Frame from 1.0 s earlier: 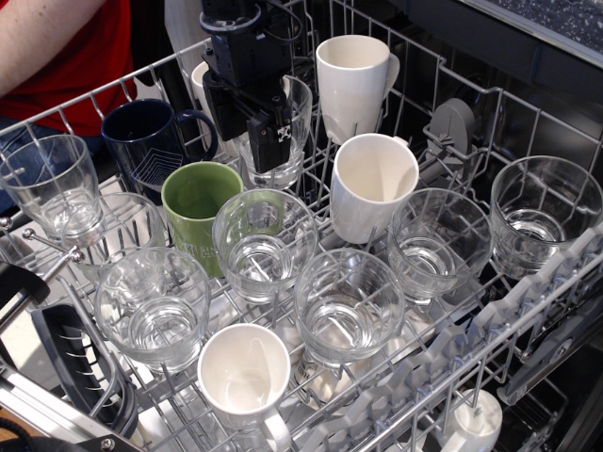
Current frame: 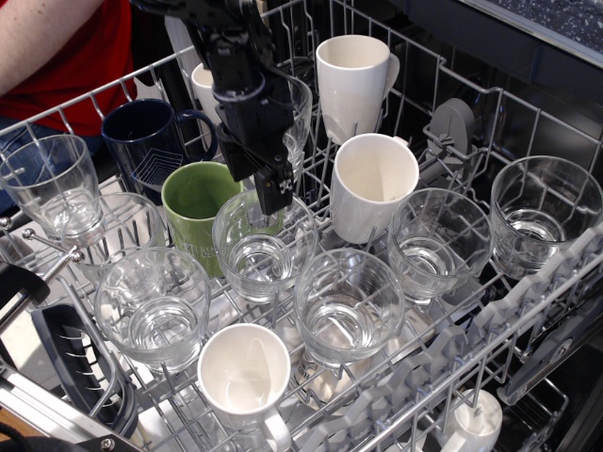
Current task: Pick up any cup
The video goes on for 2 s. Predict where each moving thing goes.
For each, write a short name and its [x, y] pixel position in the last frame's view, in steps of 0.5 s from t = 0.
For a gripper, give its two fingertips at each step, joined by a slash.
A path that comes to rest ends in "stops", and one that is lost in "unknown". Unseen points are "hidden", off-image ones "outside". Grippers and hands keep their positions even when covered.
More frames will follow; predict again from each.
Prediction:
clear glass tumbler: [265, 245] [265, 245] [265, 245] [269, 243] [274, 232]
black robot gripper: [238, 179]/[272, 211] [246, 189]/[276, 223] [245, 203]/[273, 236] [243, 214]/[252, 223] [239, 202]/[248, 211]

